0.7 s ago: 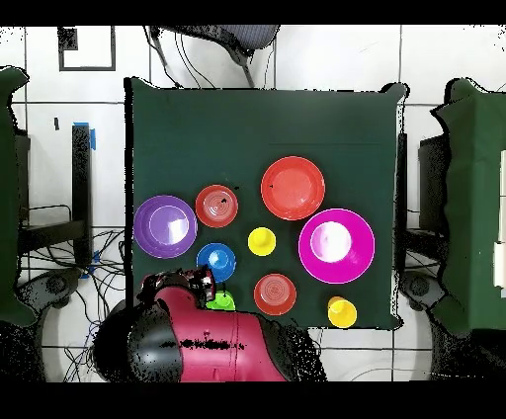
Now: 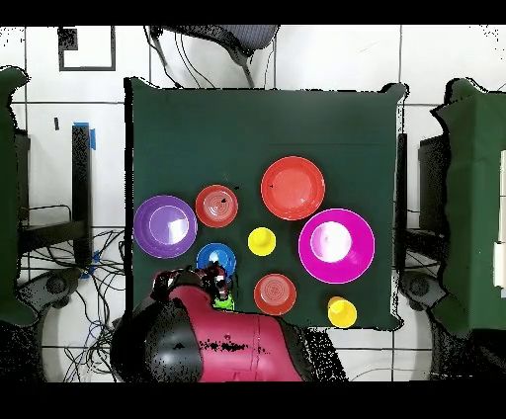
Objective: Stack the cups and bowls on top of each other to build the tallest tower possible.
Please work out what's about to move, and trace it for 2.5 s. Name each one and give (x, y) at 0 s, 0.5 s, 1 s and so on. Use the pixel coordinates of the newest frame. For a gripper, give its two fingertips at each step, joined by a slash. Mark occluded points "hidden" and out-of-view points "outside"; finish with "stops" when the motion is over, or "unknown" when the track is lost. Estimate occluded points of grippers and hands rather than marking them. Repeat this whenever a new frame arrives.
green cup: (221, 304) (222, 305) hidden hidden (183, 347) (183, 347)
gripper: (193, 266)/(213, 264) (204, 269)/(224, 268) (212, 271)/(233, 270) (221, 270)/(242, 271) (232, 271)/(253, 271) (225, 271)/(246, 269)

